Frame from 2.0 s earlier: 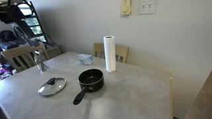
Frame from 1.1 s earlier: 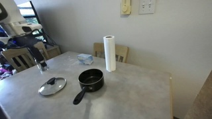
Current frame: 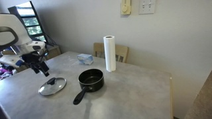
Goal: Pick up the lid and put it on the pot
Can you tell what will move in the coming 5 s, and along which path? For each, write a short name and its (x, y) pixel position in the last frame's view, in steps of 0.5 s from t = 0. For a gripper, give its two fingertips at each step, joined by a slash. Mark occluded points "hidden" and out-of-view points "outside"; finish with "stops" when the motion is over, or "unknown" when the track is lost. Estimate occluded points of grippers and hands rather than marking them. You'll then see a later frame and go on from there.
glass lid with black knob: (52, 86) (52, 86) (52, 86) (52, 86) (52, 86) (52, 86) (52, 86) (52, 86) (52, 86) (52, 86) (55, 80)
gripper: (48, 75)/(38, 72) (51, 75)/(41, 73) (55, 78)/(45, 77) (60, 80)/(49, 80) (64, 77)/(53, 79) (57, 80)/(46, 80) (54, 79)/(44, 77) (57, 77)/(47, 77) (58, 80)/(47, 80) (56, 82)/(49, 81) (55, 82)/(51, 81)

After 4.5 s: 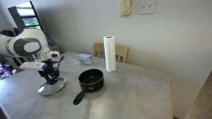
glass lid with black knob: (52, 86) (56, 80) (59, 73) (65, 68) (79, 66) (91, 66) (94, 72) (93, 74) (90, 75) (87, 76) (83, 77)
black saucepan: (90, 83) (90, 83) (90, 83) (90, 83) (90, 83) (90, 83) (90, 83) (89, 83) (88, 83) (87, 83) (83, 84)
gripper: (56, 82)/(49, 81) (55, 81)/(51, 81) (58, 73)/(53, 74) (66, 62)/(62, 62) (83, 59)/(79, 59) (93, 61)/(88, 61) (97, 70)/(92, 70) (96, 70)/(91, 70) (93, 70)/(89, 70) (90, 71)/(85, 71) (87, 73)/(82, 72)

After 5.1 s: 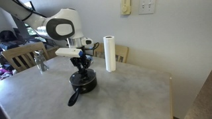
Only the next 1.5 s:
gripper: (86, 73)/(81, 72) (84, 71)/(79, 70) (85, 68)/(74, 66) (84, 62)/(73, 61)

